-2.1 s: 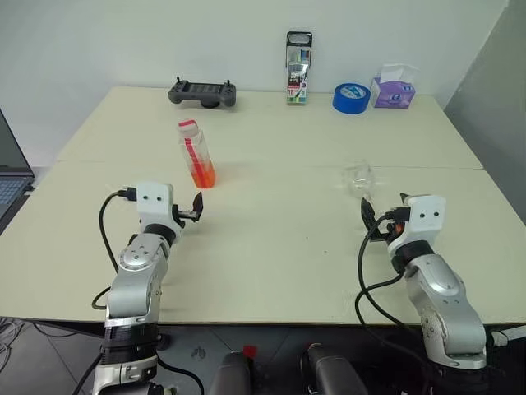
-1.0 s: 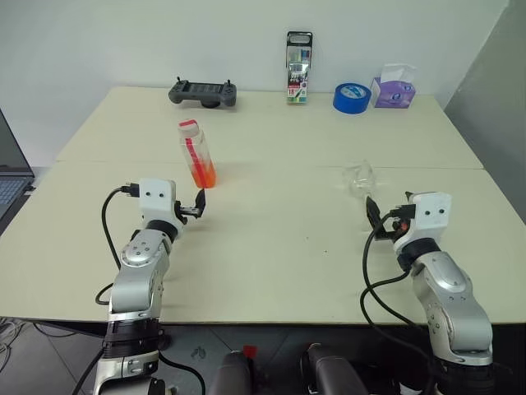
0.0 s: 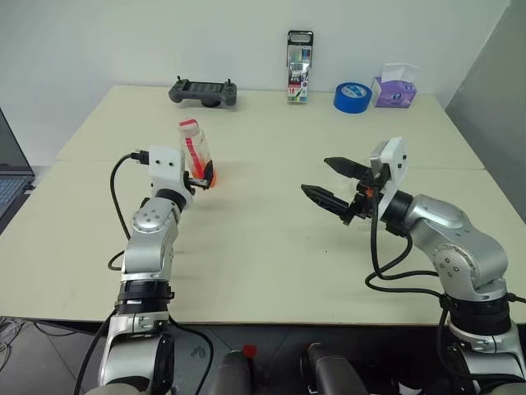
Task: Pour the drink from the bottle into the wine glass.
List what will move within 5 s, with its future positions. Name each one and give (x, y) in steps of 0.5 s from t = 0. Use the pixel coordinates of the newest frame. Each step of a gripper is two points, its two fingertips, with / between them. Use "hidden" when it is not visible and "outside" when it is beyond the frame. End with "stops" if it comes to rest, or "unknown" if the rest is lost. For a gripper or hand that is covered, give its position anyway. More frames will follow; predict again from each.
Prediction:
clear bottle with orange drink: (196, 155) (196, 155) (196, 155) (196, 154) (212, 161) (250, 179) (281, 194) (282, 191) (284, 200) (287, 204) (290, 198)
bottle cap with red stripe: (188, 128) (188, 128) (188, 128) (189, 127) (207, 132) (249, 147) (283, 159) (285, 157) (287, 168) (289, 173) (291, 168)
left gripper: (169, 160)/(211, 160) (173, 140)/(215, 140) (173, 144)/(213, 145) (176, 142)/(209, 142) (200, 147)/(220, 150) (247, 161)/(259, 172) (285, 172)/(291, 190) (286, 171)/(294, 187) (288, 181)/(296, 199) (290, 186)/(298, 206) (292, 180)/(299, 199)
right gripper: (301, 186)/(324, 160) (304, 185)/(328, 162) (305, 181)/(330, 159) (305, 180)/(332, 157) (299, 177)/(325, 154) (282, 172)/(307, 149) (269, 168)/(293, 144) (272, 163)/(292, 147) (276, 177)/(291, 156) (286, 196)/(300, 166) (283, 189)/(307, 161)

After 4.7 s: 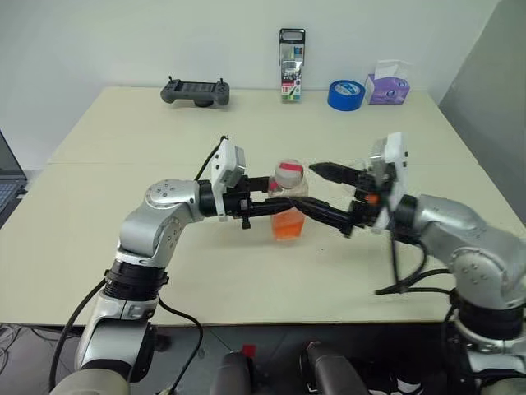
bottle cap with red stripe: (289, 171) (292, 166) (292, 164) (291, 164) (291, 164) (290, 164) (293, 170) (296, 168) (297, 166) stops
right gripper: (289, 199)/(308, 166) (279, 182)/(306, 157) (277, 165)/(299, 150) (275, 165)/(295, 150) (274, 170)/(296, 152) (276, 169)/(297, 154) (284, 180)/(293, 158) (295, 197)/(308, 167) (292, 184)/(317, 157) (286, 171)/(312, 153) (286, 173)/(309, 155)

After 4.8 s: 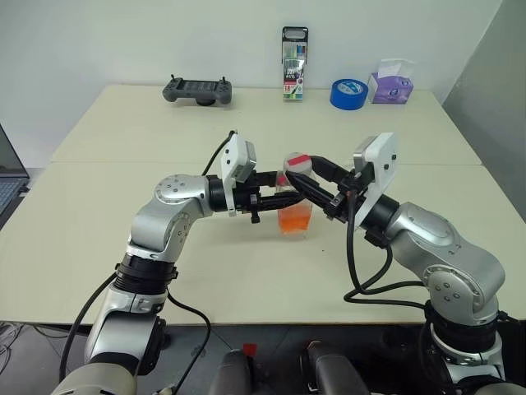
clear bottle with orange drink: (296, 195) (297, 198) (298, 201) (299, 202) stops
bottle cap with red stripe: (298, 164) (300, 167) (302, 169) (303, 171) (303, 171) (307, 177) (305, 176) (306, 173) (306, 173) (306, 173) (313, 165)
left gripper: (298, 177)/(307, 196) (299, 180)/(308, 199) (301, 183)/(310, 202) (302, 184)/(311, 204) (302, 184)/(311, 203) (306, 189)/(315, 210) (304, 188)/(313, 208) stops
right gripper: (285, 171)/(308, 156) (286, 175)/(311, 154) (288, 179)/(313, 152) (285, 175)/(312, 149) (289, 173)/(304, 156) (312, 193)/(321, 166) (315, 195)/(332, 164) (288, 180)/(316, 151) (290, 178)/(313, 152) (289, 175)/(305, 155) (296, 166)/(310, 149)

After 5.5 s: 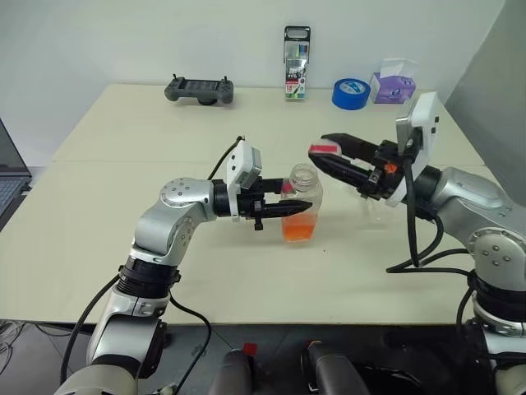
clear bottle with orange drink: (302, 204) (303, 204) (306, 202) (299, 196) (279, 170) (193, 132) (186, 146) (185, 155) stops
bottle cap with red stripe: (325, 151) (401, 163) (409, 225) (409, 228) (410, 228) (413, 230) (413, 230) (413, 230) (413, 230) hidden hidden
left gripper: (304, 185)/(313, 204) (305, 185)/(314, 205) (308, 183)/(317, 203) (300, 177)/(311, 196) (271, 151)/(290, 166) (178, 118)/(202, 119) (169, 133)/(196, 133) (166, 143)/(198, 143) (160, 156)/(202, 156) (159, 188)/(204, 189) (208, 196)/(241, 209)
right gripper: (308, 154)/(321, 137) (386, 158)/(407, 152) (396, 216)/(419, 212) (386, 210)/(419, 203) (349, 180)/(378, 150) (311, 186)/(330, 149) (308, 189)/(328, 153) (307, 187)/(327, 150) (303, 184)/(325, 148) (307, 193)/(329, 160) (330, 191)/(348, 165)

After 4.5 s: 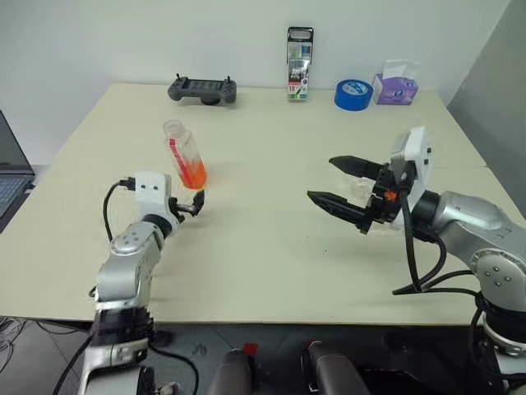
clear bottle with orange drink: (184, 156) (182, 156) (180, 156) (179, 156) (179, 156) (179, 156) (173, 158) (171, 159) (176, 160) (191, 162) (172, 164)
clear wine glass: (365, 193) (365, 193) (365, 193) (365, 193) (365, 193) (362, 193) (344, 165) (298, 117) (300, 154) (327, 178) (298, 169)
left gripper: (159, 188)/(204, 189) (208, 196)/(241, 209) (256, 204)/(278, 229) (285, 211)/(300, 243) (284, 215)/(300, 247) (280, 222)/(298, 255) (268, 225)/(284, 258) (228, 226)/(251, 253) (205, 222)/(235, 242) (208, 228)/(237, 249) (207, 225)/(234, 246)
right gripper: (307, 193)/(329, 160) (330, 191)/(348, 165) (353, 189)/(367, 169) (360, 194)/(374, 176) (346, 203)/(372, 185) (355, 202)/(367, 195) (342, 178)/(351, 173) (297, 134)/(305, 131) (296, 167)/(305, 164) (315, 188)/(327, 187) (290, 179)/(301, 177)

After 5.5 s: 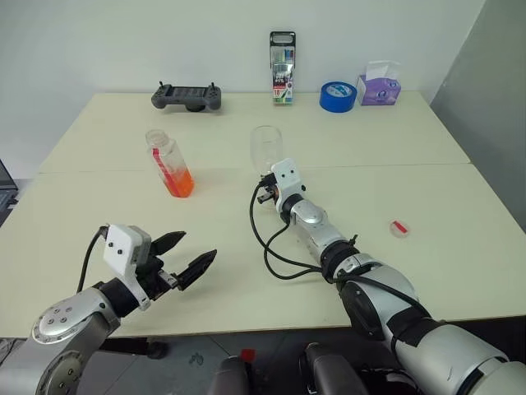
clear bottle with orange drink: (169, 164) (169, 164) (169, 164) (177, 161) (177, 160) (182, 158) (182, 158) (199, 137) (221, 112) (237, 102) (245, 106)
bottle cap with red stripe: (399, 229) (399, 229) (399, 229) (405, 231) hidden hidden hidden hidden (410, 235) (410, 235) hidden
clear wine glass: (268, 165) (269, 166) (274, 166) (281, 165) (281, 165) (285, 164) stops
left gripper: (187, 232)/(217, 249) (185, 231)/(216, 249) (187, 227)/(217, 245) (146, 205)/(182, 213) (137, 184)/(175, 185) (153, 169)/(189, 173) (164, 160)/(198, 163) (187, 138)/(214, 146) (213, 110)/(232, 123) (233, 95)/(244, 114) (242, 95)/(246, 117)
right gripper: (264, 177)/(272, 174) (261, 180)/(275, 175) (256, 197)/(284, 184) (300, 221)/(320, 197) (301, 248)/(311, 207) (297, 237)/(311, 200) (298, 232)/(316, 197) (309, 208)/(330, 179) (319, 178)/(347, 154) (323, 167)/(353, 145) (322, 170)/(352, 147)

